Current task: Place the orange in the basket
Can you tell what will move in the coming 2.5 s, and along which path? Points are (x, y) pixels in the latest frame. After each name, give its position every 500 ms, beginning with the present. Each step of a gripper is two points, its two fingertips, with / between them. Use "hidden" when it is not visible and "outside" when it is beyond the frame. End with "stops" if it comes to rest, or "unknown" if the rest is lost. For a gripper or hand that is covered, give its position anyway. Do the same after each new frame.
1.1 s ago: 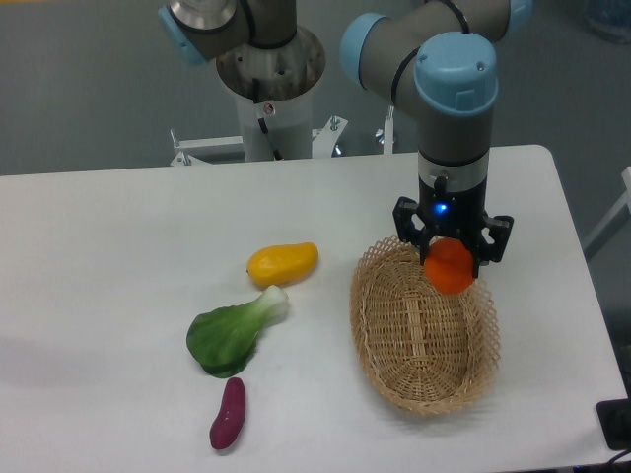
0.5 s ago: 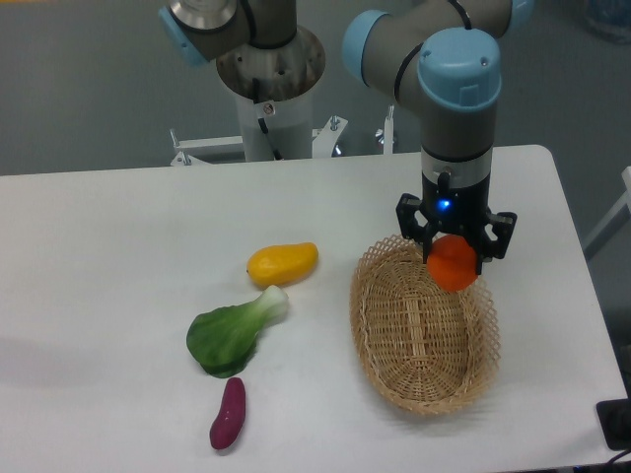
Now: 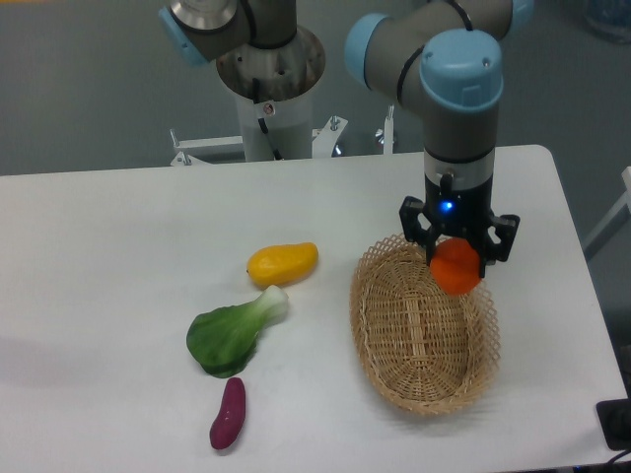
orange: (456, 266) (468, 318) (445, 337) (430, 343) stops
gripper: (474, 265)/(435, 256) (491, 321)/(451, 317) (452, 336)/(416, 331) (459, 338)/(403, 329) (471, 341)/(413, 331) (486, 329)/(427, 316)

